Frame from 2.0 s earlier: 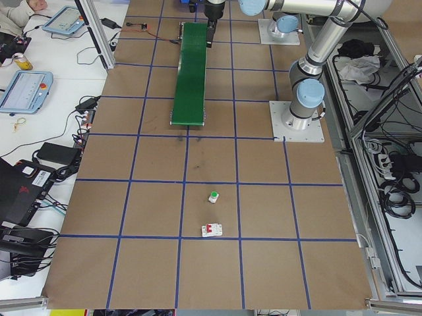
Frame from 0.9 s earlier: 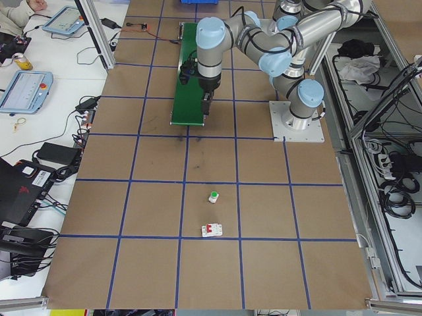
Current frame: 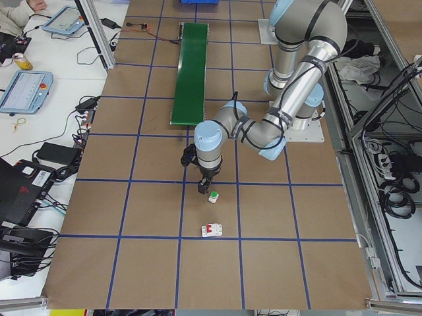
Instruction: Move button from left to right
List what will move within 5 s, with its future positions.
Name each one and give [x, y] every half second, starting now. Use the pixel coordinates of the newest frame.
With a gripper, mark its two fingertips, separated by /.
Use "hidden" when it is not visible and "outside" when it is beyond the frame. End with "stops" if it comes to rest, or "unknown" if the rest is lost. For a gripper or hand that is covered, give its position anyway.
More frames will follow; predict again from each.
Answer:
white push button with green cap: [214, 197] [214, 197] [214, 197] [214, 197] [214, 197] [217, 179] [205, 145] [189, 109] [188, 111] [187, 112] [187, 108]
right gripper: [202, 194]/[206, 189] [201, 201]/[206, 195] [200, 207]/[206, 201] [203, 208]/[209, 202] [210, 204]/[214, 198] [215, 185]/[219, 179] [203, 151]/[206, 145] [189, 117]/[189, 111] [187, 117]/[188, 111] [186, 118]/[187, 112] [187, 107]/[187, 101]

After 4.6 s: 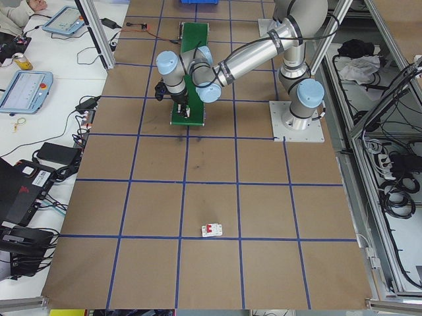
white push button with green cap: [187, 112] [187, 107] [187, 102] [188, 96] [188, 87] [189, 80] [190, 72] [191, 64] [191, 58] [192, 52] [192, 47]
right gripper: [186, 118]/[187, 112] [187, 104]/[187, 99] [188, 91]/[188, 85] [192, 79]/[193, 74] [200, 68]/[201, 63] [202, 66]/[204, 61] stops
left gripper: outside outside outside outside outside outside outside [192, 23]/[192, 19] [191, 31]/[191, 27] [191, 37]/[191, 32] [192, 42]/[192, 37]

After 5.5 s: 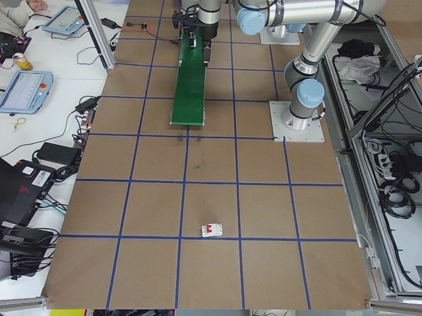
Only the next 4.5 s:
left gripper: [192, 47]/[192, 41] [194, 31]/[194, 26] outside outside outside outside outside outside outside outside

